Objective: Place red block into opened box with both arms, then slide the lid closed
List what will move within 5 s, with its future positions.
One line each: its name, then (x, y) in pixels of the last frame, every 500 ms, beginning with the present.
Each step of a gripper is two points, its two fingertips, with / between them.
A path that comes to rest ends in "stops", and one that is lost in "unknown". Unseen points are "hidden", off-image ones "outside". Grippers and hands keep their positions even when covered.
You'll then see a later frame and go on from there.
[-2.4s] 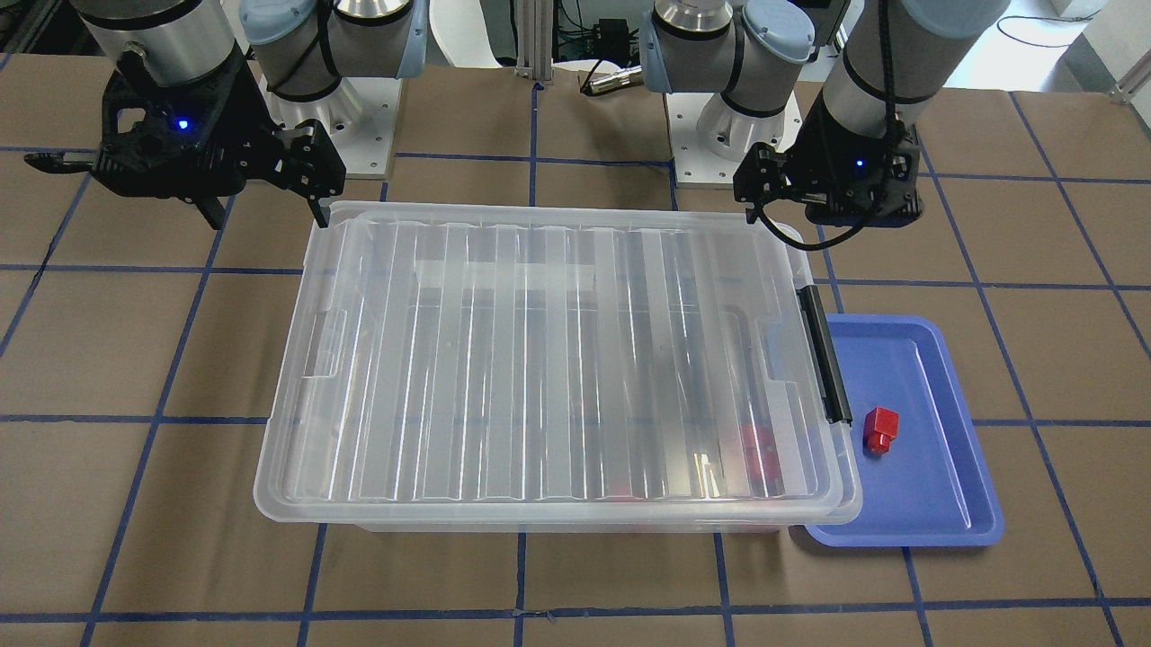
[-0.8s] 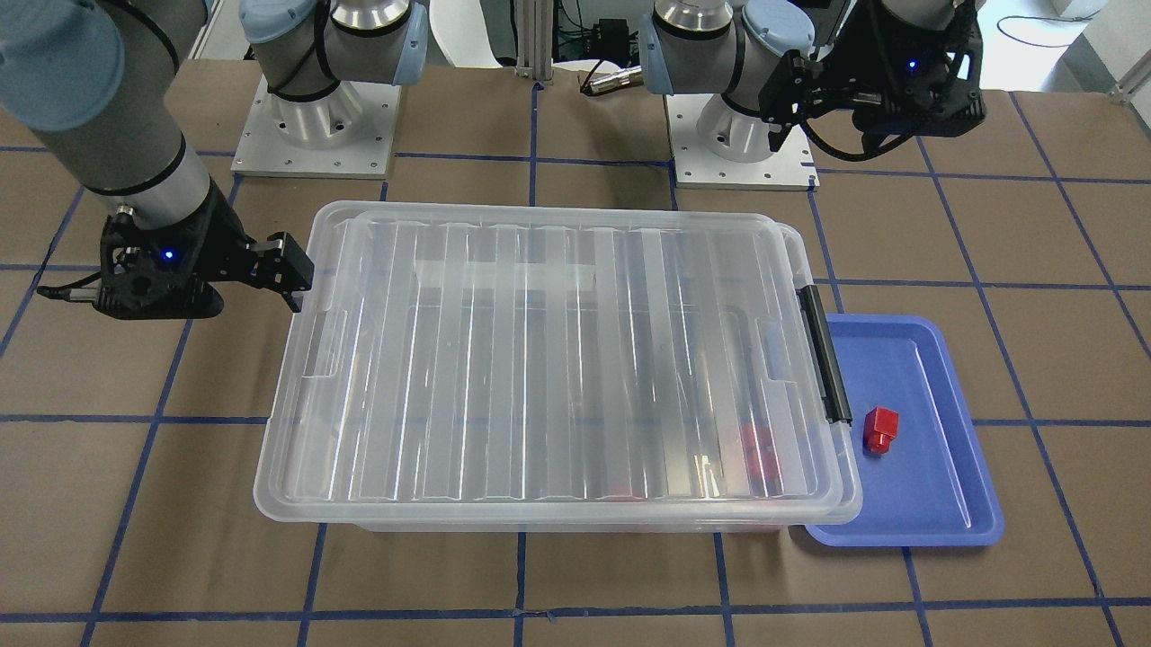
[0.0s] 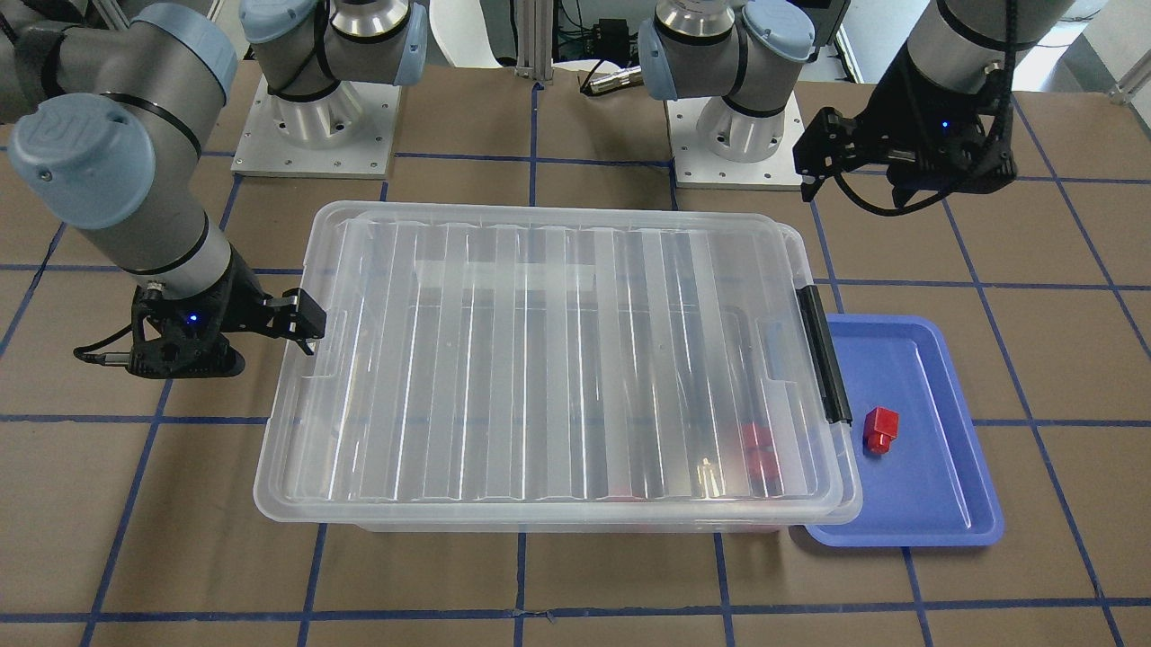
clear plastic lid: (558, 361) (539, 361) (520, 361) (490, 361) (450, 359) (426, 356) (410, 354) (395, 352) (384, 352) (373, 352) (363, 350)
red block: (881, 430) (881, 430) (881, 430) (881, 430) (881, 430) (881, 430) (881, 430) (884, 428) (921, 413) (949, 392) (918, 347)
robot's left gripper: (890, 208)/(807, 202) (987, 263)/(907, 255) (988, 330)/(912, 322) (980, 379)/(910, 363) (959, 419)/(895, 404) (926, 443)/(865, 426) (911, 444)/(859, 428) (892, 439)/(870, 432) (913, 435)/(889, 427) (975, 380)/(946, 374) (921, 348)/(890, 344)
robot's right gripper: (309, 347)/(230, 349) (304, 355)/(224, 358) (282, 367)/(202, 368) (240, 370)/(158, 370) (199, 365)/(115, 367) (167, 358)/(82, 361) (152, 354)/(66, 356) (139, 353)/(53, 355) (131, 352)/(44, 352) (114, 348)/(27, 348) (108, 345)/(20, 345)

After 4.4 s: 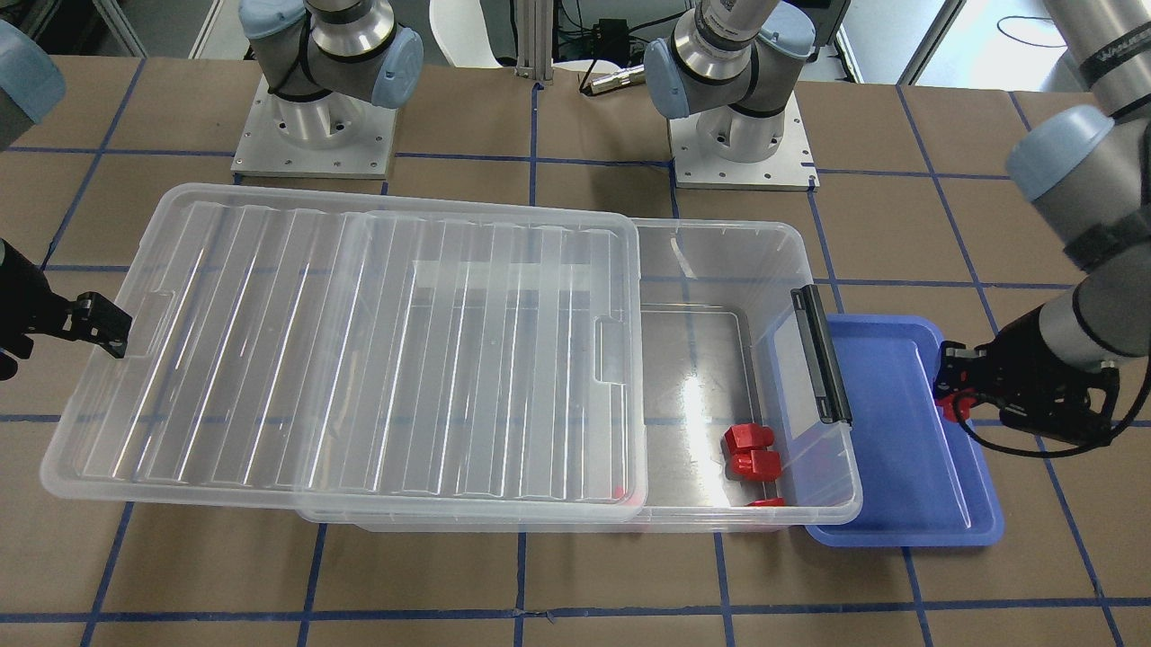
red block: (953, 399) (924, 352) (843, 353) (768, 361) (731, 376) (713, 381) (701, 384) (697, 388) stops
robot's left gripper: (968, 391)/(940, 384) (937, 349)/(906, 344) (828, 346)/(798, 345) (757, 362)/(730, 360) (736, 373)/(711, 371) (719, 385)/(695, 382) (708, 391)/(685, 388) (706, 394)/(683, 391) (704, 397)/(680, 394) (729, 400)/(669, 393) (748, 396)/(682, 389)
robot's right gripper: (116, 349)/(30, 349) (108, 345)/(20, 346) (108, 344)/(20, 344) (105, 343)/(17, 343) (100, 337)/(10, 336) (96, 276)/(1, 274) (175, 209)/(82, 203) (285, 208)/(196, 201) (292, 207)/(203, 199) (292, 209)/(203, 200) (274, 214)/(183, 207)

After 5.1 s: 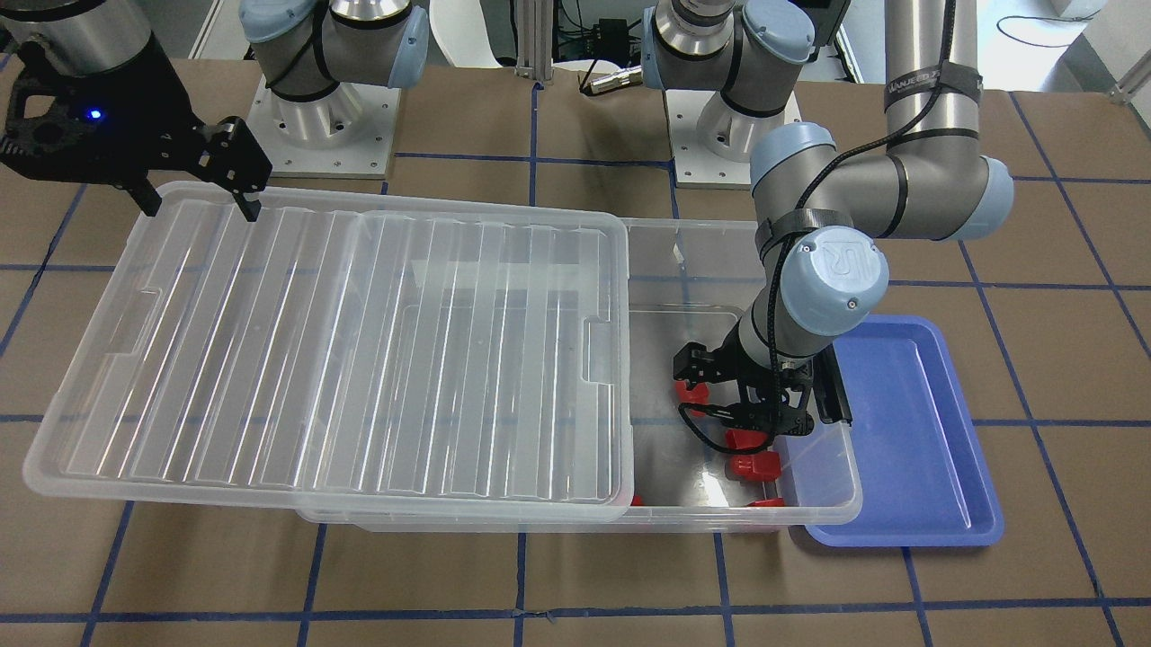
clear plastic lid: (362, 350) (362, 350) (362, 350) (362, 350) (362, 350) (378, 355) (432, 357) (497, 359) (563, 361) stops
robot's left gripper: (756, 393)/(689, 386) (797, 377)/(721, 371) (813, 321)/(731, 314) (810, 280)/(728, 271) (815, 266)/(733, 257) (819, 248)/(737, 239) (816, 241)/(734, 233) (827, 245)/(746, 238) (832, 253)/(752, 248) stops
robot's right gripper: (252, 216)/(160, 210) (102, 205)/outside (24, 220)/outside (69, 282)/outside (89, 293)/(11, 301) (126, 309)/(48, 314) (172, 320)/(93, 323) (236, 332)/(158, 330) (294, 339)/(217, 337) (277, 348)/(195, 347) (233, 292)/(140, 289)

